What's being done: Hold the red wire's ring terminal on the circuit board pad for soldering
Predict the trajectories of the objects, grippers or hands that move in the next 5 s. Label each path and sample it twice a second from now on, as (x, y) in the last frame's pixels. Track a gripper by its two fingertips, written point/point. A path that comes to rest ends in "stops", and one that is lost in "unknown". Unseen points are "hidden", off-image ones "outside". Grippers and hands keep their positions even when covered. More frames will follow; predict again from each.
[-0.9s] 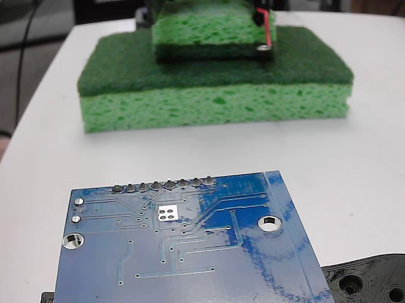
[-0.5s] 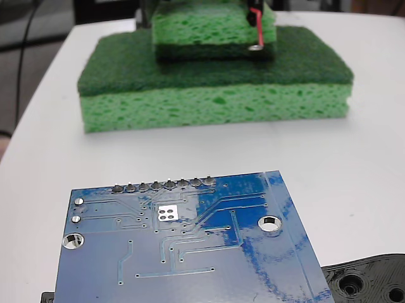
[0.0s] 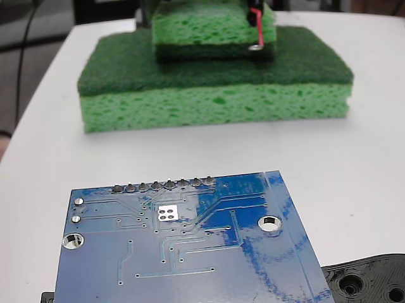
red wire with ring terminal: (258, 29) hidden hidden hidden (205, 41) (188, 97) (174, 137) (174, 151) (175, 157) (176, 160) (176, 162)
metal soldering iron: hidden hidden hidden hidden hidden hidden hidden hidden hidden (307, 43) (282, 165)
black robot gripper: (145, 26)/(252, 24) outside outside outside (34, 31)/(214, 10) (26, 74)/(201, 55) (23, 105)/(189, 88) (24, 116)/(188, 100) (26, 121)/(189, 105) (28, 124)/(190, 108) (29, 125)/(190, 110)

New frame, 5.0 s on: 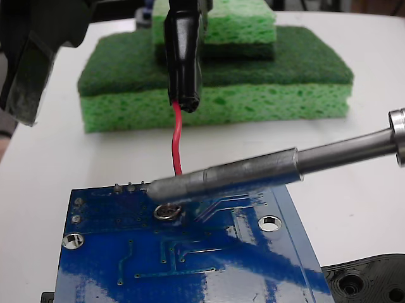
red wire with ring terminal: (176, 162) (176, 162) (176, 162) (175, 161) hidden hidden (272, 4) (268, 9) (249, 32) (254, 32) (254, 32)
metal soldering iron: (282, 165) (283, 179) (284, 181) hidden hidden hidden hidden hidden hidden hidden hidden
black robot gripper: (29, 125)/(190, 110) (29, 125)/(190, 110) (29, 125)/(190, 110) (29, 125)/(190, 110) outside outside outside (150, 9)/(259, 6) (140, 30)/(245, 27) (143, 28)/(249, 25) (143, 28)/(249, 25)

